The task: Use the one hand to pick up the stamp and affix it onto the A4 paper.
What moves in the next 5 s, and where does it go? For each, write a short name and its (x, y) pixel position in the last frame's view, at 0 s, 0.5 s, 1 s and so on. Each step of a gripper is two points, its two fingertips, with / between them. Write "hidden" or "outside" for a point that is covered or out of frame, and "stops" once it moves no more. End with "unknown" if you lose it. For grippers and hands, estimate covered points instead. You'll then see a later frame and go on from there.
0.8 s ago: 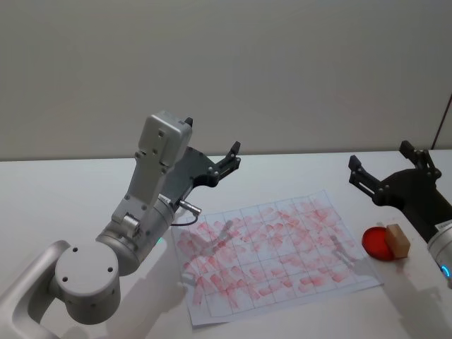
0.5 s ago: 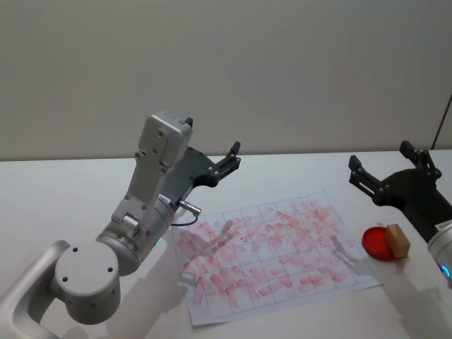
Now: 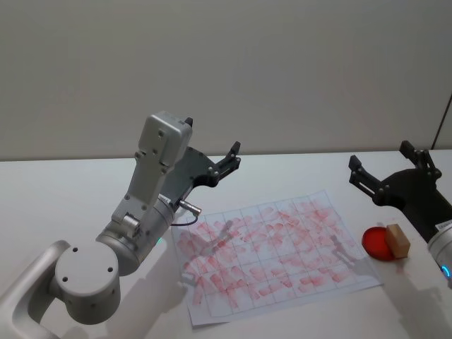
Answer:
wooden block stamp: (398, 242) (398, 242) (398, 242) (398, 242) (398, 242) (398, 242) (398, 242) (398, 242) (398, 242) (397, 242) (392, 234)
robot's right gripper: (353, 162)/(400, 147) (353, 162)/(400, 147) (352, 167)/(402, 154) (372, 196)/(424, 187) (389, 219)/(442, 212) (385, 232)/(435, 223) (380, 244)/(428, 236) (376, 248)/(423, 240) (380, 248)/(413, 242) (391, 247)/(403, 245) (389, 243)/(400, 241)

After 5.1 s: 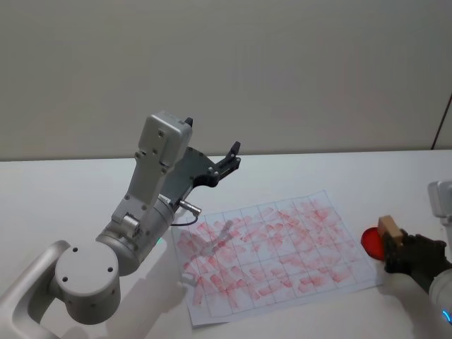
wooden block stamp: (391, 232) (356, 207) (325, 210) (314, 237) (315, 253) (317, 245) (329, 214) (363, 205) (394, 220) (398, 223) (391, 228)
robot's right gripper: (386, 238)/(396, 236) (357, 211)/(367, 207) (320, 215)/(329, 210) (313, 249)/(321, 244) (315, 266)/(323, 260) (316, 259)/(324, 253) (325, 220)/(334, 214) (361, 209)/(371, 204) (392, 231)/(403, 227) (397, 232)/(407, 228) (388, 235)/(398, 231)

